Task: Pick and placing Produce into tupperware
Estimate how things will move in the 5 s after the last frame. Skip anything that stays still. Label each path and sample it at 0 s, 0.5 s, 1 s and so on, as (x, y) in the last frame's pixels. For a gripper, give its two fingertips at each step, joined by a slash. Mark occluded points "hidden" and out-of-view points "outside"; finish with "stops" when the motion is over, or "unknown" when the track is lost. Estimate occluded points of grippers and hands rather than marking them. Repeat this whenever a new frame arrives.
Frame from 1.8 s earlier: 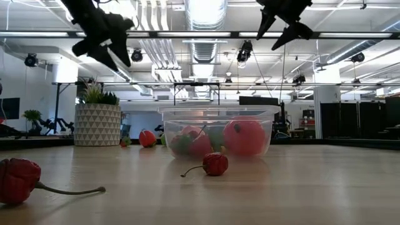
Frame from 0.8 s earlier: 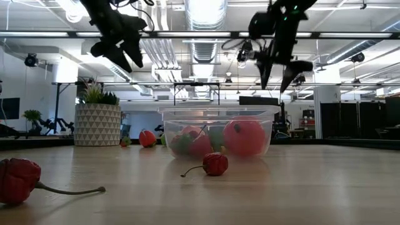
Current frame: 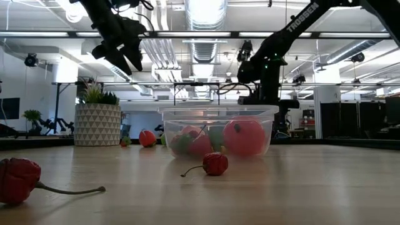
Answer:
robot's left gripper: (131, 74)/(141, 71) (133, 72)/(143, 68) (133, 72)/(143, 69) (133, 72)/(142, 69) (133, 72)/(142, 69) (133, 72)/(142, 69) (133, 72)/(142, 69) (133, 72)/(142, 69) (133, 73)/(141, 71) (138, 70)/(146, 68) (145, 75)/(153, 67)
robot's right gripper: (257, 129)/(273, 130) (256, 138)/(272, 138) (252, 136)/(267, 138) (253, 144)/(268, 145) (252, 144)/(265, 145) (254, 145)/(263, 145) (254, 142)/(261, 142) (233, 78)/(236, 84) (245, 90)/(248, 95) (236, 54)/(241, 60) (263, 37)/(269, 43)

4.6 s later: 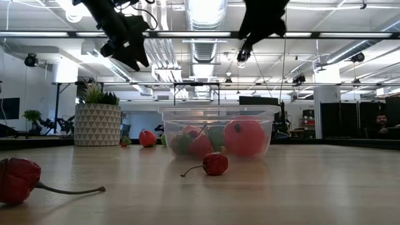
robot's left gripper: (139, 70)/(147, 67) (145, 76)/(154, 66) (116, 87)/(131, 82) (145, 89)/(158, 83) (128, 100)/(122, 105) (122, 120)/(113, 123) (129, 127)/(119, 129) (129, 136)/(120, 139) (126, 140)/(119, 142) (124, 141)/(119, 142) (122, 143)/(118, 145)
robot's right gripper: (239, 42)/(245, 48) (267, 38)/(273, 44) (280, 37)/(285, 44) (282, 41)/(287, 47) stops

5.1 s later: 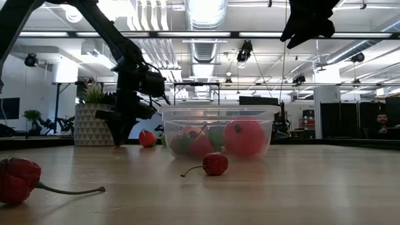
robot's left gripper: (122, 143)/(117, 144) (120, 139)/(119, 139) (132, 124)/(132, 124) (126, 124)/(129, 126) (119, 131)/(118, 135) (121, 134)/(116, 138) (121, 136)/(112, 138) (124, 135)/(114, 137) (120, 139)/(112, 141) (121, 142)/(118, 143) (120, 137)/(117, 140)
robot's right gripper: (282, 42)/(288, 48) (282, 42)/(288, 48) (282, 42)/(288, 48) (283, 44)/(288, 49) (284, 47)/(289, 52) (287, 57)/(294, 62) (287, 41)/(293, 49) (294, 25)/(298, 35) (299, 28)/(304, 37) (300, 31)/(304, 40) (300, 32)/(305, 41)

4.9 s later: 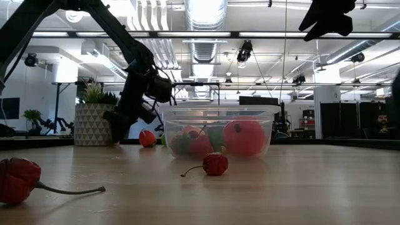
small strawberry: (116, 142) (112, 142) (109, 142) (109, 141) (117, 137) (149, 115) (192, 84) (207, 100) hidden hidden hidden
robot's left gripper: (118, 139)/(115, 141) (117, 138)/(110, 141) (110, 143)/(102, 145) (109, 142)/(105, 143) (114, 140)/(111, 141) (165, 99)/(162, 100) (210, 51)/(212, 44) (201, 79)/(211, 60) (179, 35)/(190, 18) (158, 45)/(169, 32) (149, 56)/(160, 46)
robot's right gripper: (300, 31)/(305, 41) (300, 33)/(305, 42) (301, 36)/(305, 44) (301, 36)/(305, 45) (301, 36)/(305, 45) (302, 35)/(306, 44) (304, 32)/(308, 43) (301, 39)/(305, 49) (262, 111)/(270, 115) (244, 123)/(252, 125) (244, 143)/(253, 144)

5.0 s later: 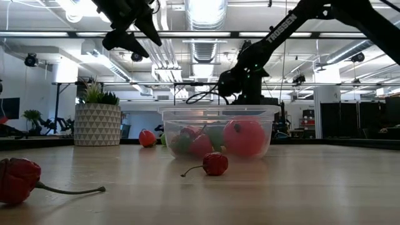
robot's left gripper: (149, 56)/(160, 46) (148, 58)/(160, 49) (149, 58)/(160, 48) (149, 58)/(160, 48) (148, 59)/(160, 49) (145, 68)/(155, 56) (105, 66)/(93, 41) (73, 100)/(10, 62) (63, 134)/outside (65, 146)/outside (50, 176)/outside
robot's right gripper: (244, 143)/(253, 144) (246, 145)/(254, 146) (248, 145)/(252, 146) (240, 124)/(244, 126) (232, 56)/(234, 64) (229, 77)/(233, 86) (255, 20)/(263, 29) (268, 32)/(275, 39) (269, 37)/(277, 44) stops

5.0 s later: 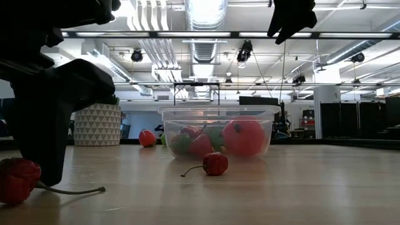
wrinkled red pepper with stem: (18, 181) (18, 181) (114, 52) (195, 83) (196, 123) (196, 131) stops
robot's left gripper: (50, 176)/outside (29, 179)/(2, 183) (117, 60)/(114, 58) (194, 85)/(194, 83) (184, 81)/(188, 66) (138, 76)/(139, 78) (128, 117)/(142, 117) (138, 132)/(152, 131) (145, 138)/(159, 137) (153, 137)/(167, 135) (151, 144)/(165, 142)
robot's right gripper: (269, 37)/(277, 44) (269, 38)/(277, 44) (270, 38)/(277, 44) (276, 45)/(284, 54) (285, 60)/(290, 72) (272, 41)/(275, 59) (264, 42)/(274, 60) (262, 44)/(273, 61) (266, 50)/(276, 65) stops

